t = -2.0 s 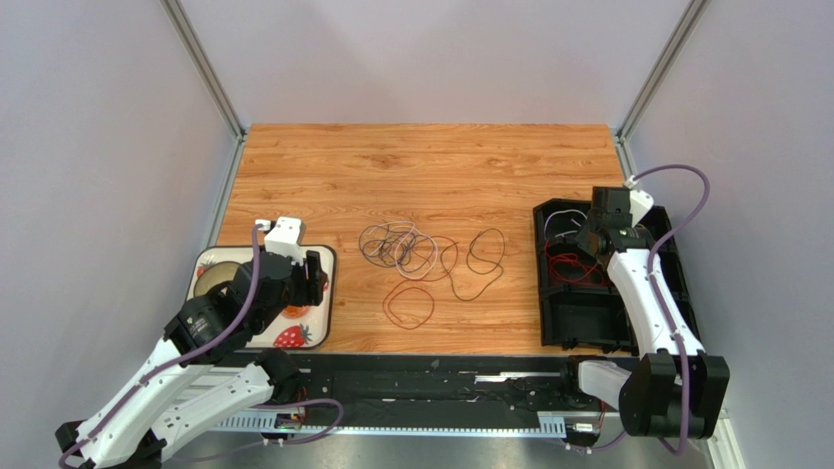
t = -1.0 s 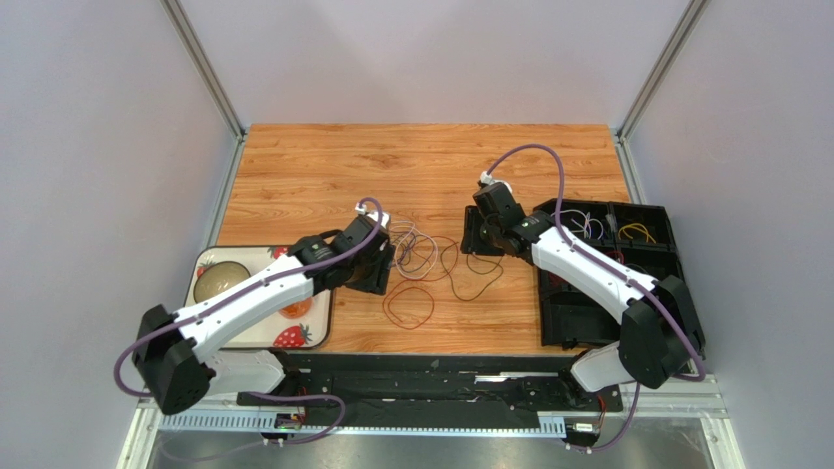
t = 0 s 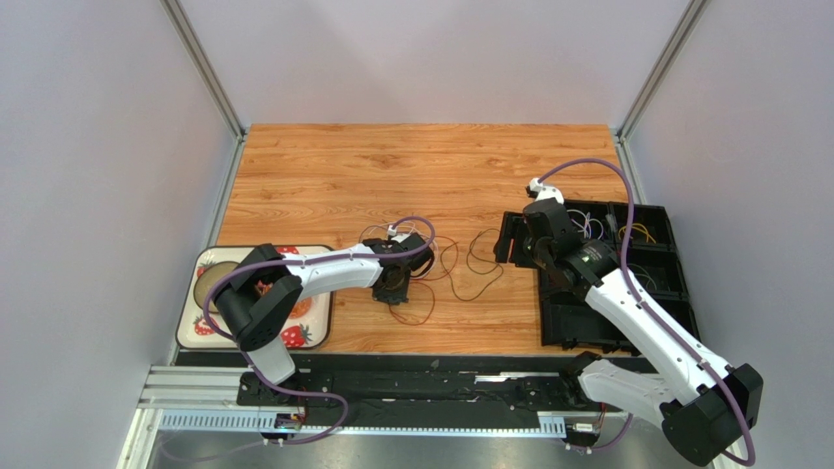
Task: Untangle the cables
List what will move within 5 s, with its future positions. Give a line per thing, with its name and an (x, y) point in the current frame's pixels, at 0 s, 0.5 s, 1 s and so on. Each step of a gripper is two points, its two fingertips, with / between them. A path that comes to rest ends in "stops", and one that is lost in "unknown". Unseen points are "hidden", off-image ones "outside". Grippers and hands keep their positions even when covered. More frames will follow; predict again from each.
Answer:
red cable: (420, 285) (416, 272) (409, 253) (411, 263) (423, 295) (434, 315) (444, 319) (451, 322) stops
robot's left gripper: (391, 302)/(391, 302) (396, 268)/(396, 268) (375, 225)/(375, 225) (372, 212)/(372, 212) (398, 276)/(398, 276) (397, 309)/(397, 309) (411, 321)/(411, 321) (422, 323)/(422, 323) (433, 322)/(433, 322) (431, 326)/(431, 326) (425, 328)/(432, 329)
robot's right gripper: (495, 250)/(520, 252) (484, 254)/(507, 253) (474, 237)/(496, 236) (468, 216)/(489, 210) (485, 228)/(508, 226) (481, 269)/(502, 270) (476, 297)/(499, 303) (467, 322)/(493, 325) (464, 325)/(487, 323) (475, 312)/(481, 312) (473, 312)/(473, 312)

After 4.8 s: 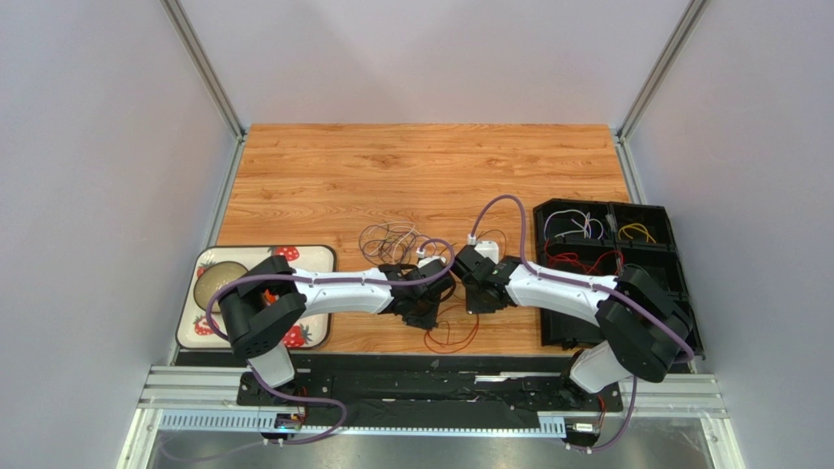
red cable: (451, 326) (447, 326) (450, 308) (452, 311) (450, 316) (448, 317) (447, 317) (446, 317) (446, 317) (445, 316) (452, 308)
robot's left gripper: (430, 327)/(430, 327) (411, 317)/(431, 321) (371, 281)/(396, 286) (325, 274)/(350, 280) (317, 275)/(341, 282) stops
robot's right gripper: (475, 312)/(475, 312) (475, 318)/(475, 318) (477, 289)/(477, 289) (473, 306)/(480, 305) (455, 309)/(477, 307) (464, 313)/(470, 312) (464, 308)/(476, 307) (461, 309)/(488, 306) (467, 309)/(474, 308) (470, 308)/(470, 308) (479, 289)/(479, 289)

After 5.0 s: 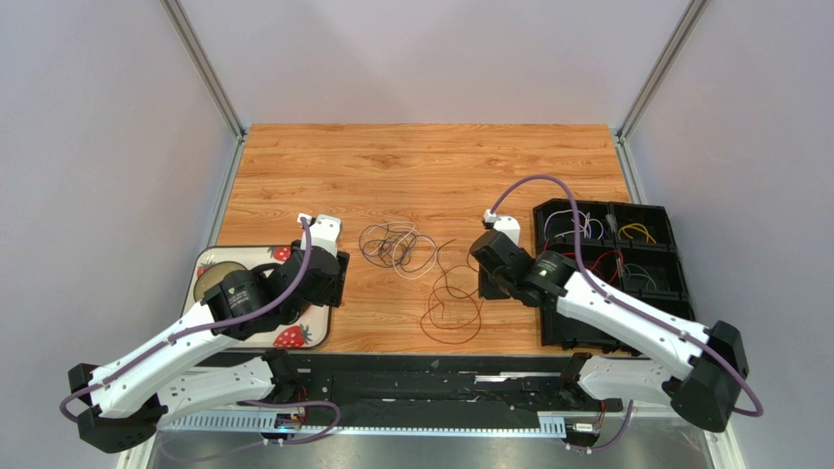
red cable: (452, 307) (488, 274) (561, 233) (611, 178) (615, 137) (621, 133) (641, 146) (633, 146) (638, 154) (626, 194) (610, 227)
robot's right gripper: (482, 287)/(482, 287) (541, 233)/(541, 233) (640, 176)/(640, 176) (684, 99)/(684, 99) (723, 18)/(723, 18) (735, 25)/(735, 25) (797, 6)/(797, 6) (779, 9)/(779, 9) (754, 61)/(754, 61) (760, 122)/(760, 122) (686, 157)/(686, 157)

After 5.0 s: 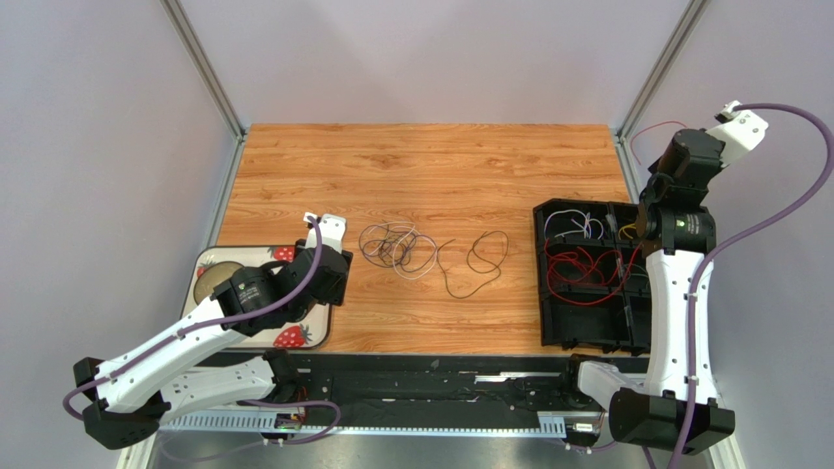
red cable: (610, 228) (605, 207) (607, 188) (606, 198) (597, 213) (590, 230) (582, 247) (578, 262) (576, 266) (580, 267) (581, 281)
robot's right gripper: (686, 157)/(686, 157) (677, 97)/(677, 97) (648, 120)/(648, 120) (651, 102)/(651, 102) (631, 154)/(631, 154) (611, 196)/(611, 196) (600, 236)/(600, 236) (601, 273)/(601, 273) (600, 281)/(600, 281) (605, 248)/(619, 259) (597, 244)/(614, 257)

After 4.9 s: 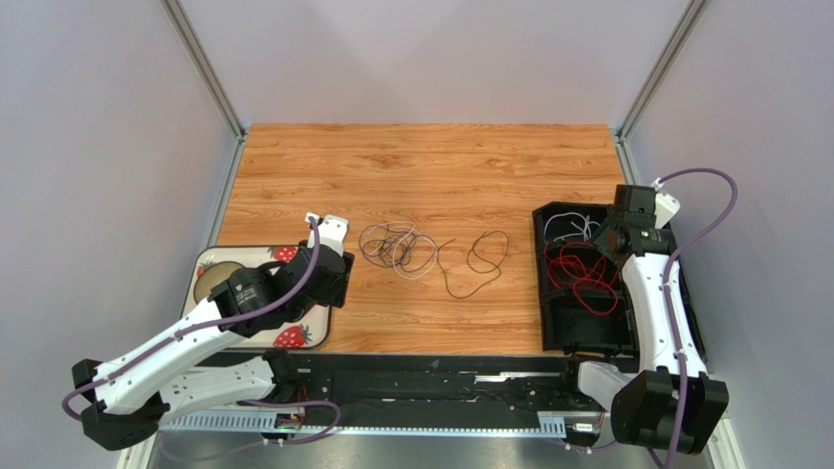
red cable: (582, 276) (576, 294) stops
robot's left gripper: (323, 275)/(345, 282) (324, 276)/(347, 283) (356, 278)/(377, 286) (391, 267)/(409, 275) (387, 254)/(405, 258) (415, 249)/(429, 252) (435, 254)/(447, 258) (377, 257)/(392, 261) (319, 271)/(337, 276) (315, 269)/(333, 273) (312, 268)/(330, 272)
robot's right gripper: (603, 244)/(620, 257) (546, 230)/(565, 237) (565, 258)/(590, 268) (559, 267)/(583, 278) (540, 249)/(561, 256) (516, 255)/(536, 260) (502, 264)/(530, 269) (489, 265)/(517, 270) (488, 260)/(503, 263) (494, 264)/(494, 264) (500, 260)/(500, 260)

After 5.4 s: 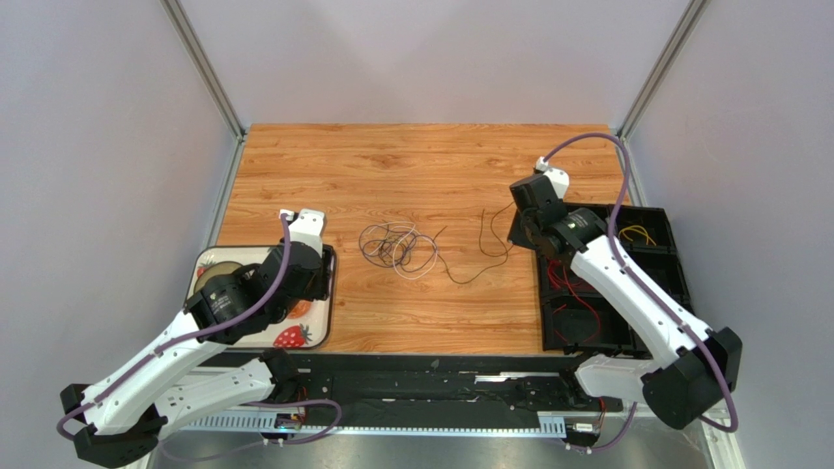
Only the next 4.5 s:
dark brown cable: (482, 244) (525, 215) (577, 220) (619, 245) (620, 271) (613, 283) (604, 286) (597, 290) (590, 290) (586, 291)
robot's right gripper: (518, 235)/(518, 235) (561, 205)/(561, 205) (618, 205)/(618, 205) (665, 226)/(665, 226) (661, 256)/(661, 256) (653, 258)/(653, 258) (624, 265)/(624, 265) (594, 288)/(594, 288) (584, 293)/(584, 293) (601, 302)/(601, 302)

